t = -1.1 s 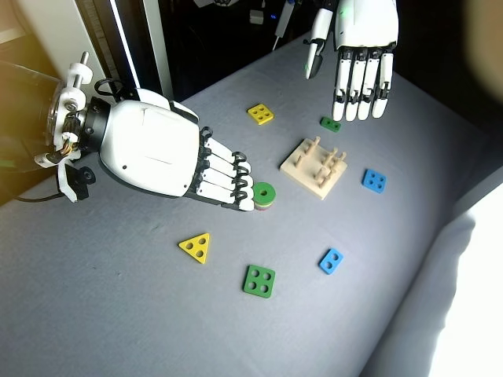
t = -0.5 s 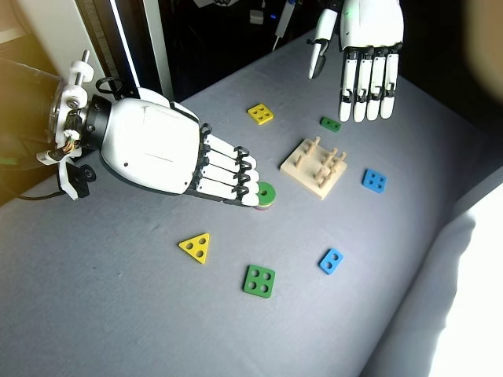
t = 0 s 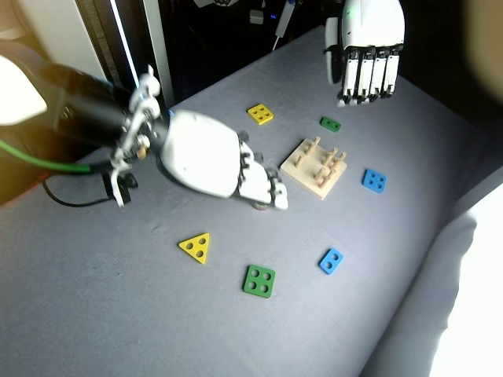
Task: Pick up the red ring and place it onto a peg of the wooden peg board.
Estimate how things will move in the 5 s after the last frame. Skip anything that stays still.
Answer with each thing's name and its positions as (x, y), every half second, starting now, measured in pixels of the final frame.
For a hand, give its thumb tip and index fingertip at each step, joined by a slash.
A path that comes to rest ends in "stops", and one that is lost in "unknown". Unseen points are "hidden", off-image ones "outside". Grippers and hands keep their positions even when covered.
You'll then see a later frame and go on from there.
stack of green and red rings: (263, 196) hidden hidden hidden hidden hidden hidden hidden hidden (297, 154) (298, 155)
left robot hand: (236, 167)/(276, 177) (268, 198)/(311, 217) (271, 193)/(317, 214) (265, 190)/(308, 207) (258, 188)/(294, 202) (255, 188)/(277, 196) (255, 189)/(277, 198) (267, 174)/(289, 181) (280, 158)/(302, 164) (290, 146)/(312, 151) (291, 147)/(314, 153)

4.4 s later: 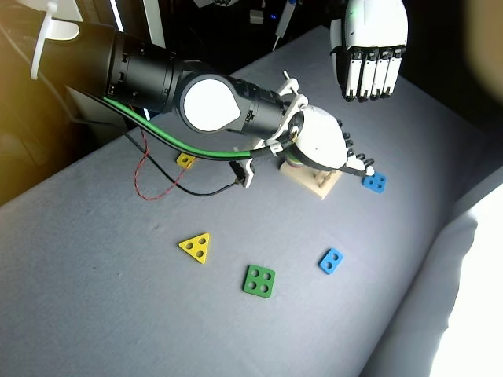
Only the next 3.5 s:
stack of green and red rings: (296, 154) (298, 155) (300, 156) (300, 158) (299, 159) (297, 165) hidden (297, 165)
left robot hand: (289, 146)/(312, 151) (291, 147)/(313, 152) (292, 148)/(315, 154) (292, 150)/(315, 156) (291, 150)/(314, 156) (290, 149)/(343, 149) (288, 156)/(336, 167) (248, 186)/(289, 200)

